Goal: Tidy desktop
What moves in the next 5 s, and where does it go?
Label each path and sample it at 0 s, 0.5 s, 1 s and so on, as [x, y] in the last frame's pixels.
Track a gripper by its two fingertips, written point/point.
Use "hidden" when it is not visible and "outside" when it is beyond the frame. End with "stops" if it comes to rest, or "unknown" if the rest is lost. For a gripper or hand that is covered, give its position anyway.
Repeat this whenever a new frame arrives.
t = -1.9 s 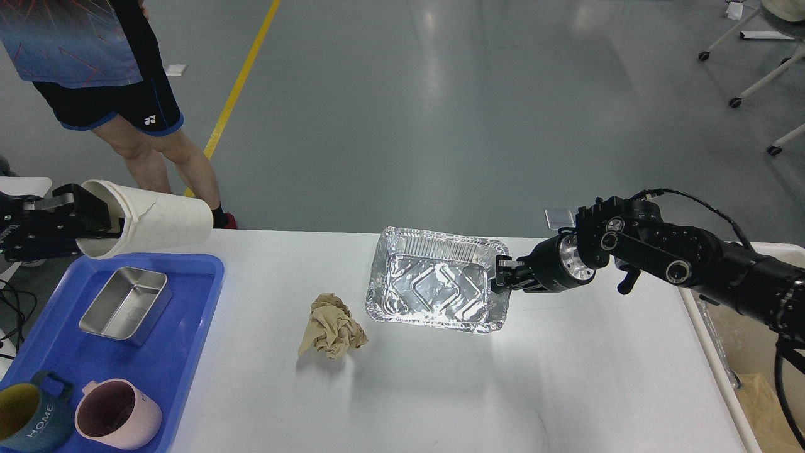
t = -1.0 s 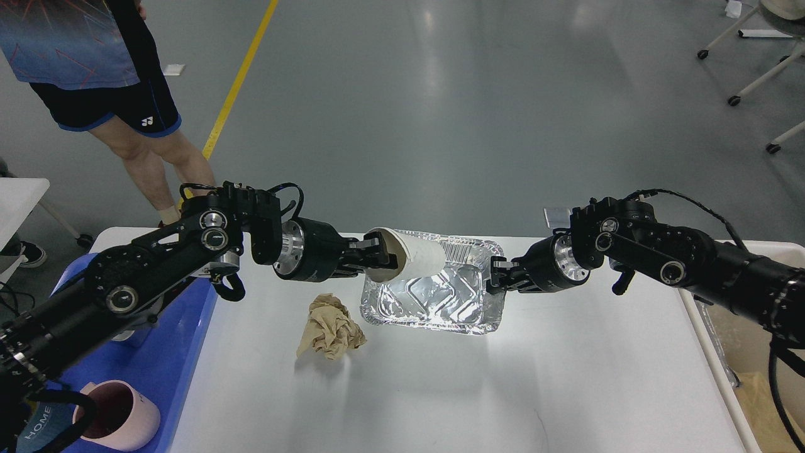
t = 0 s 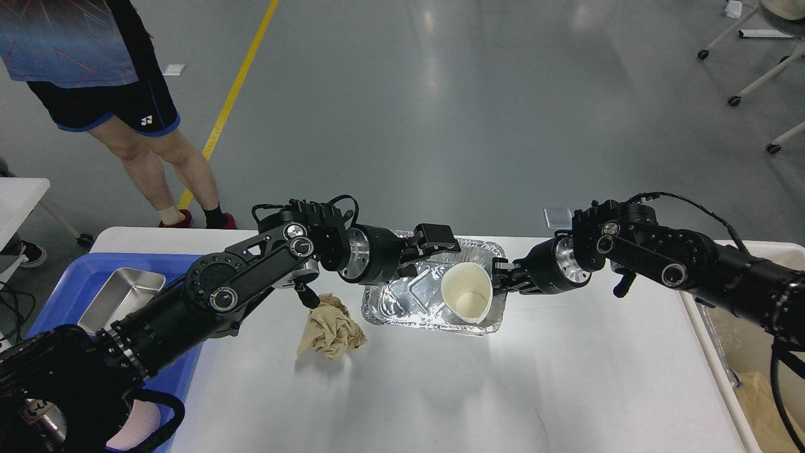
white paper cup: [468, 291] [479, 297] [473, 295] [472, 297] [474, 299] [476, 302] [479, 305] [479, 306] [475, 302] stops
crumpled brown paper: [332, 327] [332, 327] [332, 327] [332, 327] [332, 327] [334, 330] [338, 334] [296, 282] [189, 218] [190, 184] [369, 262]
robot's left gripper: [456, 246]/[417, 270] [412, 171]/[371, 194] [191, 174]/[151, 203] [172, 195]/[132, 228] [298, 279]/[263, 310] [342, 303]/[309, 333] [346, 335]/[340, 340] [310, 283]/[309, 283] [201, 216]/[200, 217] [198, 172]/[197, 173] [378, 253]/[374, 256]

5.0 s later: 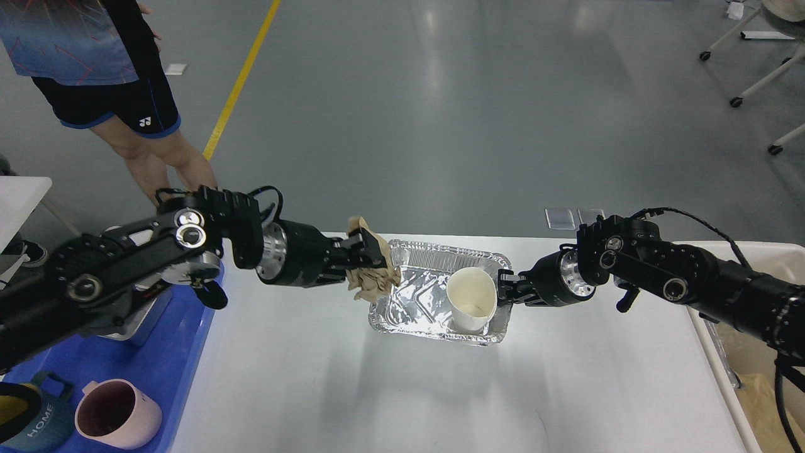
white paper cup: [472, 298] [474, 297] [474, 298] [473, 299] [474, 300] [474, 301] [485, 293] [586, 257] [729, 277] [754, 329] [751, 370]
aluminium foil tray: [440, 292] [440, 292] [440, 292] [440, 292] [440, 293] [440, 294] [452, 287] [559, 246] [724, 258] [760, 317] [755, 359]
crumpled brown paper: [372, 263] [413, 295] [422, 296] [423, 296] [421, 297] [421, 297] [434, 288] [533, 244] [704, 245] [737, 299] [731, 339]
robot's left gripper: [379, 255]/[375, 257] [434, 285]/[407, 302] [433, 274]/[397, 300] [414, 209]/[389, 248] [357, 155]/[357, 204] [290, 123]/[312, 171] [251, 135]/[282, 177] [235, 149]/[269, 188] [237, 164]/[270, 202] [235, 177]/[267, 215] [233, 179]/[266, 217]
robot's right gripper: [491, 297]/[491, 297] [491, 296]/[491, 296] [491, 297]/[491, 297] [492, 297]/[492, 297] [491, 296]/[491, 296] [491, 298]/[491, 298] [496, 296]/[496, 296] [614, 262]/[614, 262] [782, 302]/[782, 302] outside outside

